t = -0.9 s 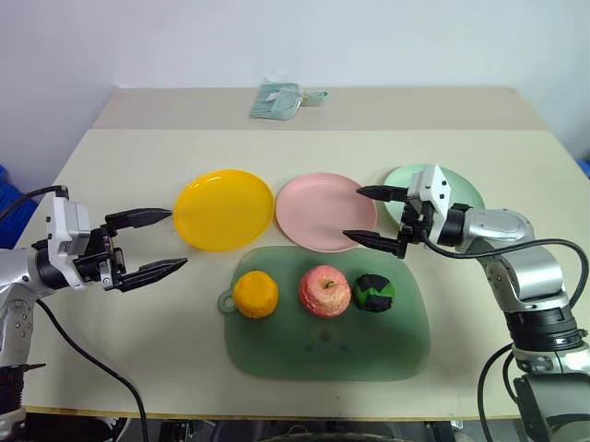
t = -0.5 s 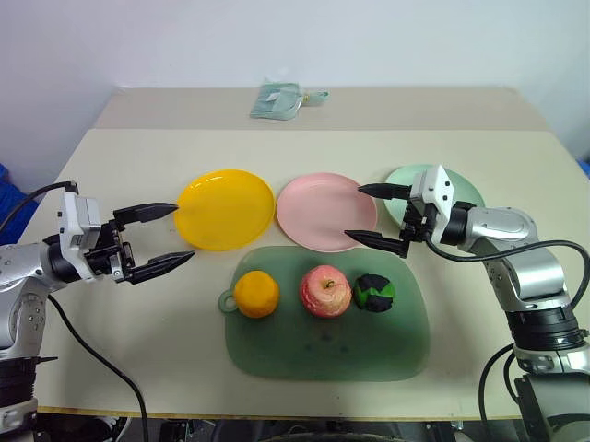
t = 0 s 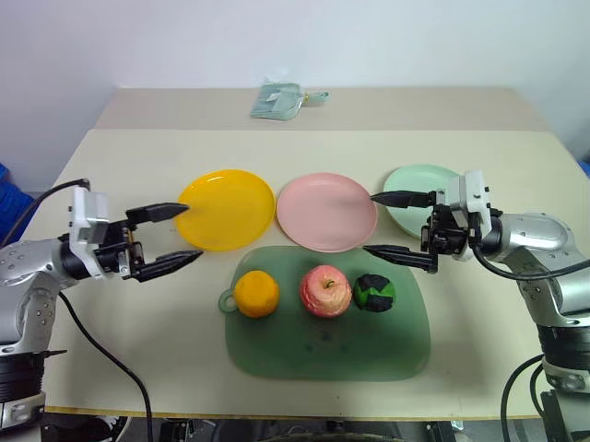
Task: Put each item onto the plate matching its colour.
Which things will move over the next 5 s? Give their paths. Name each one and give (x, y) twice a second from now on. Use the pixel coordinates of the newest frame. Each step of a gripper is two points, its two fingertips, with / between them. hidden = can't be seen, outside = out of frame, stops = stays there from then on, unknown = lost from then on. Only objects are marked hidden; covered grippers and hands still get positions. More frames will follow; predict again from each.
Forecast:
yellow-orange fruit: (256, 294) (256, 294) (256, 294) (243, 254) (227, 205) (220, 183) (231, 191) stops
pink apple: (325, 291) (325, 291) (325, 291) (325, 291) (325, 291) (325, 291) (325, 291) (325, 291) (325, 291) (325, 291) (314, 276)
left gripper: (190, 207)/(204, 251) (234, 248)/(237, 296) (261, 260)/(264, 309) (249, 229)/(259, 265) (227, 186)/(247, 206) (217, 167)/(244, 183) (231, 177)/(248, 210) (230, 227)/(234, 271) (226, 243)/(228, 290) (227, 243)/(229, 290) (228, 234)/(233, 280)
right gripper: (370, 197)/(362, 247) (369, 219)/(371, 274) (366, 227)/(368, 281) (363, 204)/(356, 252) (360, 172)/(343, 214) (360, 163)/(340, 203) (363, 182)/(352, 228) (338, 204)/(333, 255) (324, 237)/(323, 286) (321, 257)/(324, 305) (314, 249)/(313, 289)

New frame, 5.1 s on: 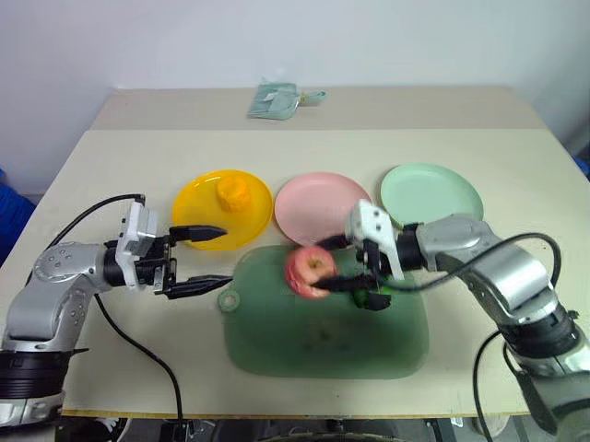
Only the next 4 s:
pink apple: (311, 272) (329, 202) stops
green and black ball: (373, 293) (373, 293) (373, 293) (373, 293) (371, 287) (368, 249) (385, 225) (402, 201) (409, 192)
left gripper: (228, 232)/(234, 278) (222, 201)/(237, 243) (222, 214)/(231, 258) (232, 235)/(234, 283) (233, 233)/(235, 281) (233, 218)/(242, 263) (232, 216)/(242, 261) stops
right gripper: (313, 246)/(311, 285) (336, 182)/(320, 212) (345, 200)/(337, 245) (362, 267)/(365, 314) (356, 271)/(363, 304) (349, 242)/(354, 270) (352, 228)/(355, 267) (355, 215)/(356, 264) (355, 211)/(355, 265)

